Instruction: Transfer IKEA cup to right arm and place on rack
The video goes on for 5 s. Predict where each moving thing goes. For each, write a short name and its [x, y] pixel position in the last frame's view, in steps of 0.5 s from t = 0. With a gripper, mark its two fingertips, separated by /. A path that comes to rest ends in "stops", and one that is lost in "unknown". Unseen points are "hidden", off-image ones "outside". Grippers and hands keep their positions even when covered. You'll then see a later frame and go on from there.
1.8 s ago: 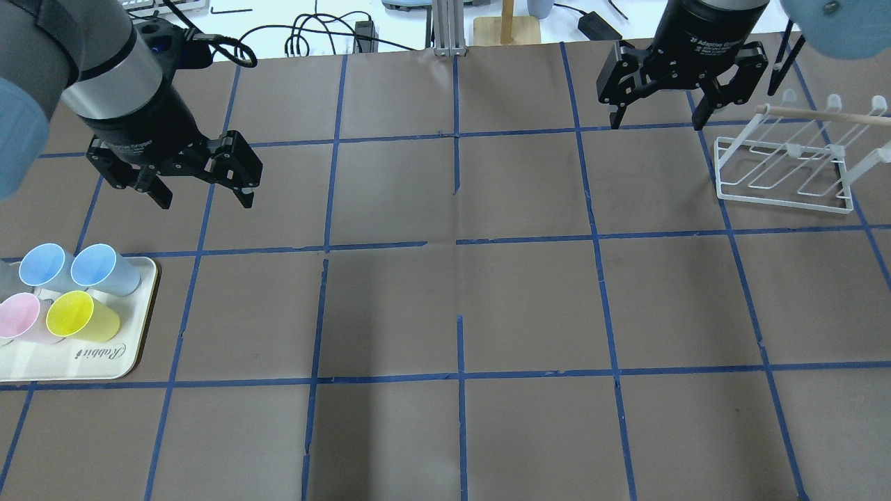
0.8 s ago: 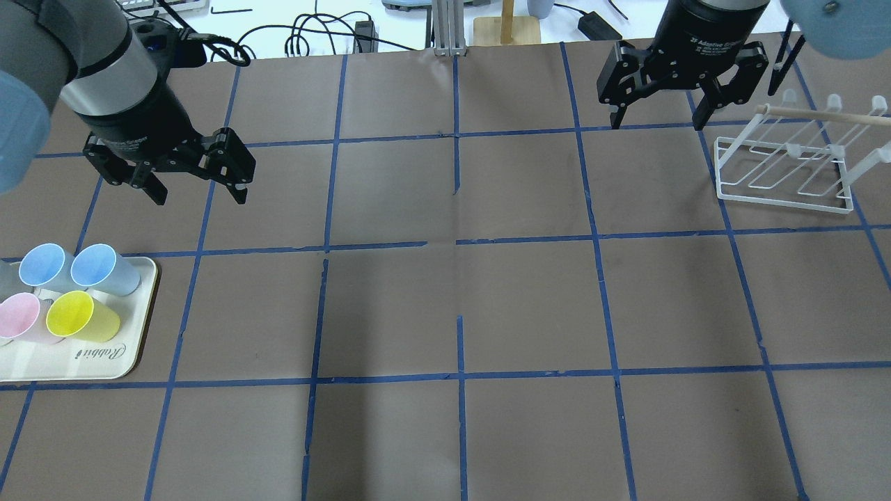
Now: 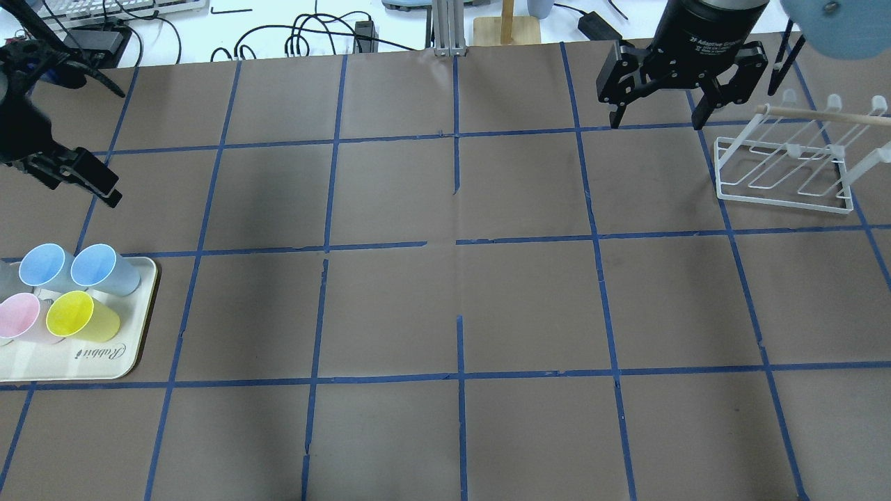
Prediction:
light blue plastic cup: [106, 270] [106, 270] [106, 270] [106, 270] [106, 270] [106, 270] [106, 271] [107, 272] [162, 226] [219, 179] [291, 125]
robot's left gripper: [60, 185]/[116, 201] [37, 211]/[81, 237] [44, 221]/[76, 251] [54, 229]/[78, 259] [64, 231]/[83, 260] [78, 238]/[95, 265] [88, 250]/[100, 269] [99, 260]/[99, 261] [114, 233]/[115, 234] [178, 187]/[179, 187] [281, 140]/[281, 139]
robot's right gripper: [617, 122]/[693, 124] [617, 121]/[693, 123] [617, 120]/[692, 122] [617, 121]/[692, 123] [616, 120]/[692, 123] [617, 121]/[692, 123] [617, 121]/[692, 123] [617, 121]/[692, 123] [617, 120]/[692, 122] [618, 119]/[693, 121] [639, 111]/[715, 115]

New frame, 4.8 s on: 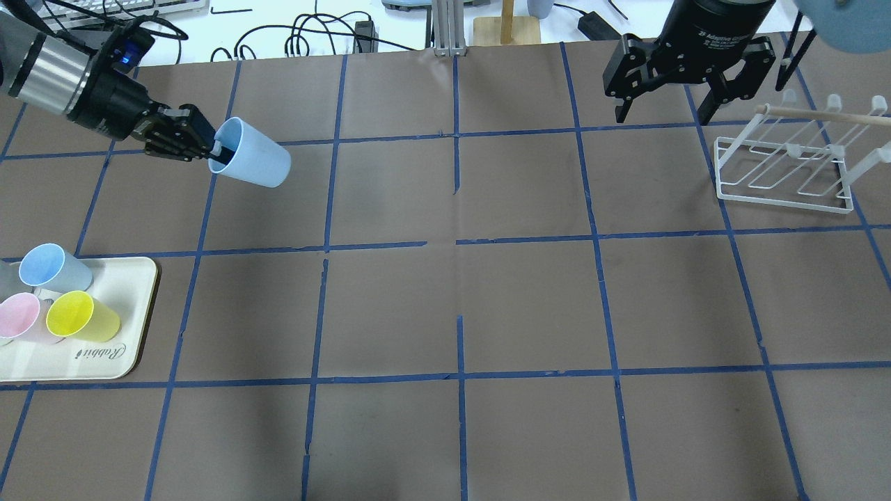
light blue plastic cup: [251, 153] [343, 90] [397, 82] [444, 81] [492, 81] [524, 83] [535, 85] stops
robot's left gripper: [236, 162]/[237, 161] [333, 114]/[334, 112] [419, 96]/[419, 94] [450, 99]/[450, 96] [488, 112]/[488, 110] [519, 119]/[519, 116] [528, 121]/[528, 119] [532, 124]/[532, 122] stops
robot's right gripper: [623, 116]/[699, 119] [667, 104]/[743, 112] [725, 90]/[792, 115] [749, 31]/[777, 97] [724, 2]/[721, 83] [666, 11]/[657, 92] [614, 20]/[612, 101] [579, 33]/[582, 112] [565, 42]/[569, 119] [560, 51]/[564, 116] [558, 56]/[561, 110]

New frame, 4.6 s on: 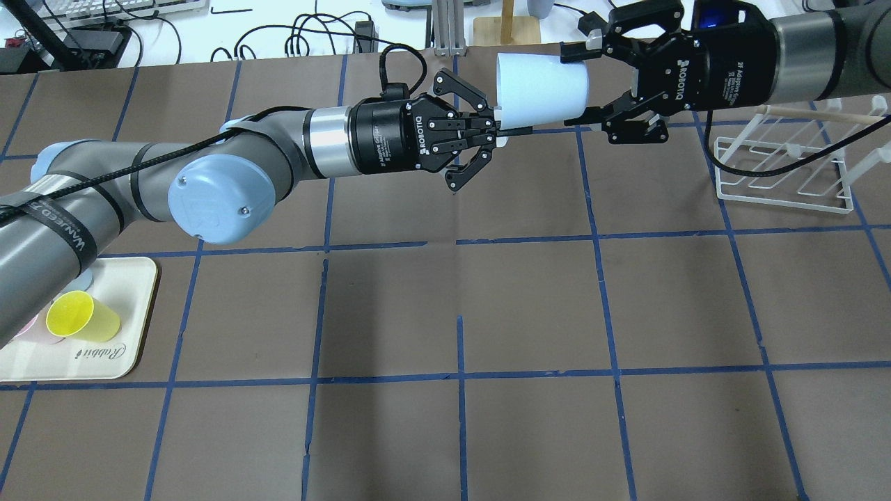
light blue plastic cup: [540, 90] [538, 89] [545, 84] [559, 78] [612, 112] [705, 138] [784, 135] [792, 135] [791, 136] [783, 148] [776, 161]
robot's left gripper: [534, 126]/[534, 124] [534, 128]/[534, 124] [523, 154]/[520, 85] [486, 156]/[481, 76] [406, 164]/[417, 94] [333, 165]/[365, 114] [246, 191]/[301, 165] [184, 204]/[252, 193] [189, 212]/[261, 212] stops
robot's right gripper: [559, 54]/[562, 114] [558, 54]/[562, 108] [560, 51]/[563, 104] [578, 42]/[581, 93] [625, 77]/[638, 113] [708, 121]/[743, 133] [783, 116]/[829, 112] [786, 119]/[831, 112] [785, 120]/[828, 113] [786, 127]/[829, 120] [783, 131]/[828, 125]

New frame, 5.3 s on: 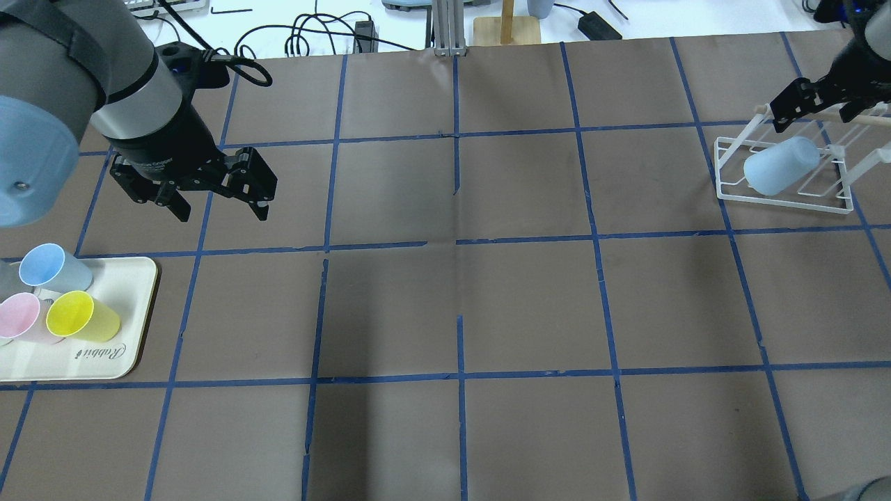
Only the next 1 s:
robot's right gripper: [784, 125]/[847, 116] [811, 127]/[885, 121] [793, 139]/[874, 139]

